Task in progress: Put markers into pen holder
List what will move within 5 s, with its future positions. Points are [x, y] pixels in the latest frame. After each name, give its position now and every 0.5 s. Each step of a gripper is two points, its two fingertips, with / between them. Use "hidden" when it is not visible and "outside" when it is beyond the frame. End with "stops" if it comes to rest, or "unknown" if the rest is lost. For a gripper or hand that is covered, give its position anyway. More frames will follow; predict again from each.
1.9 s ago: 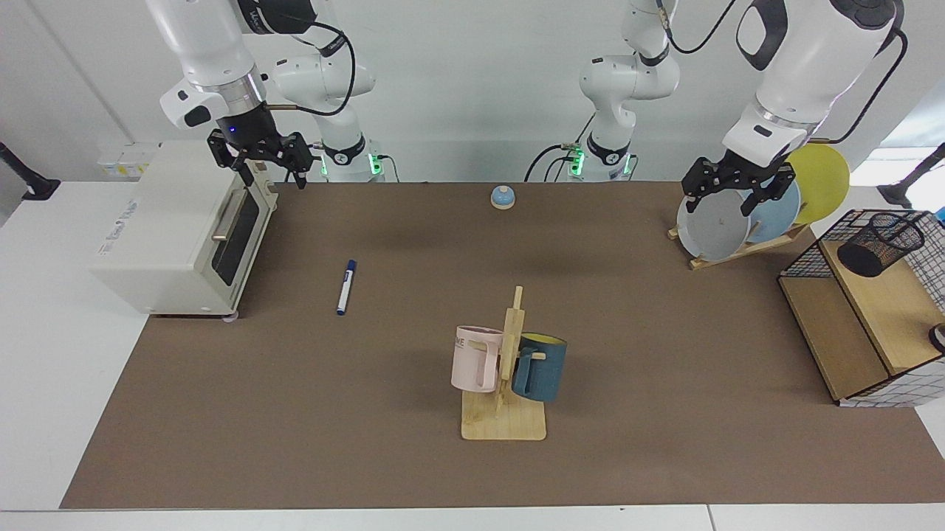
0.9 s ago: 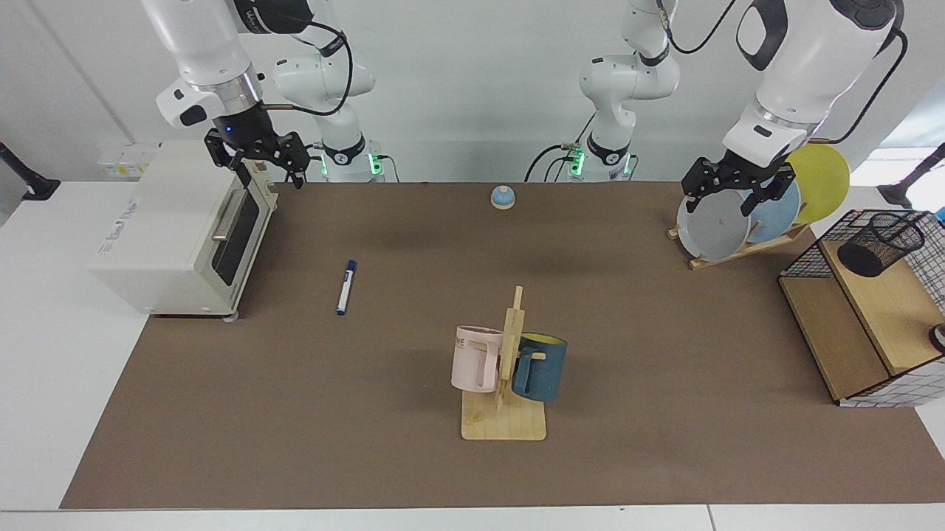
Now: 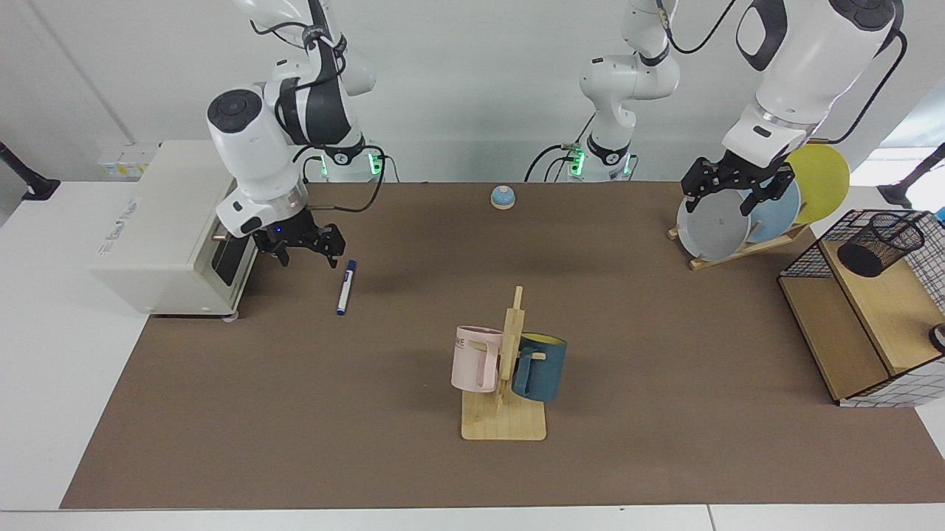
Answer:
white marker with blue cap: [345, 288] [345, 288] [345, 288] [345, 288] [344, 290] [343, 281] [388, 249] [446, 222] [481, 218] [490, 226] [490, 225]
left gripper: [282, 265]/[334, 267] [303, 291]/[349, 291] [317, 295]/[354, 297] [335, 298]/[348, 299] [335, 298]/[348, 300] [335, 288]/[345, 291] [377, 256]/[384, 256] [432, 230]/[438, 226] [466, 226]/[471, 222] [475, 233]/[480, 229] [475, 233]/[480, 228]
right gripper: [690, 209]/[746, 214] [688, 209]/[744, 214] [688, 209]/[744, 214] [691, 205]/[747, 217] [696, 197]/[748, 223] [693, 192]/[737, 228] [649, 199]/[676, 238] [586, 199]/[601, 237] [529, 187]/[541, 222] [502, 191]/[516, 220] [500, 209]/[510, 234]

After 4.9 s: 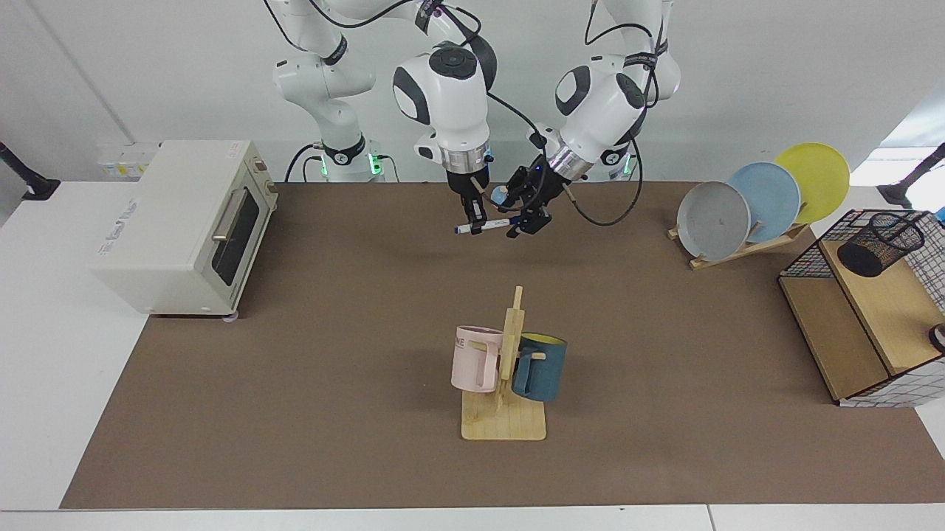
white marker with blue cap: [490, 226] [489, 224] [488, 223] [528, 236] [630, 244] [729, 242] [827, 223] [893, 204] [921, 195] [920, 205] [873, 229]
left gripper: [475, 233]/[480, 229] [473, 233]/[482, 226] [456, 235]/[457, 220] [374, 212]/[396, 215] [284, 196]/[331, 206] [235, 198]/[290, 199] [229, 201]/[285, 203] stops
right gripper: [499, 208]/[511, 236] [502, 213]/[507, 231] [504, 215]/[505, 229] [545, 227]/[545, 239] [646, 232]/[648, 244] [747, 226]/[753, 233] [847, 204]/[854, 210] [911, 183]/[920, 187] outside [936, 187]/[943, 195] [881, 207]/[891, 212]

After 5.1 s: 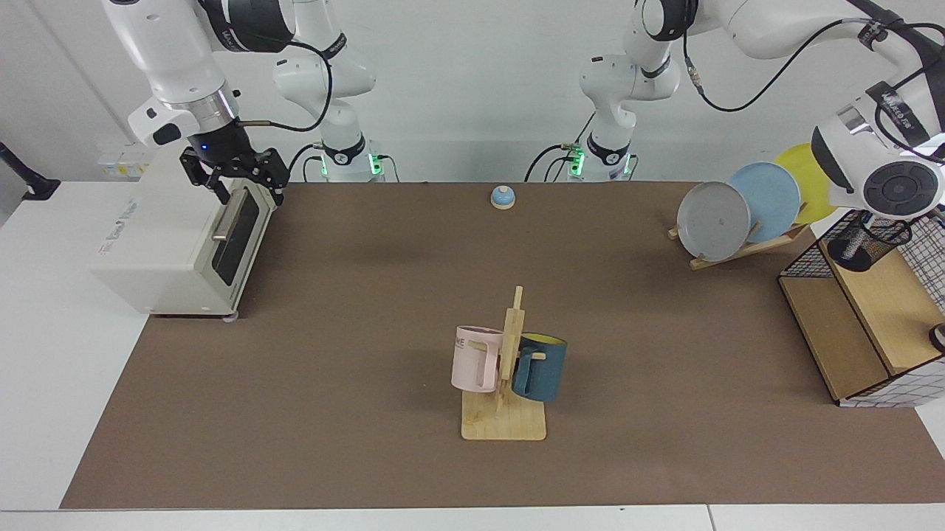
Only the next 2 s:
right gripper: [865, 212]/[876, 217] [864, 211]/[903, 215] [782, 223]/[832, 244] [718, 223]/[775, 244] [698, 212]/[754, 217]

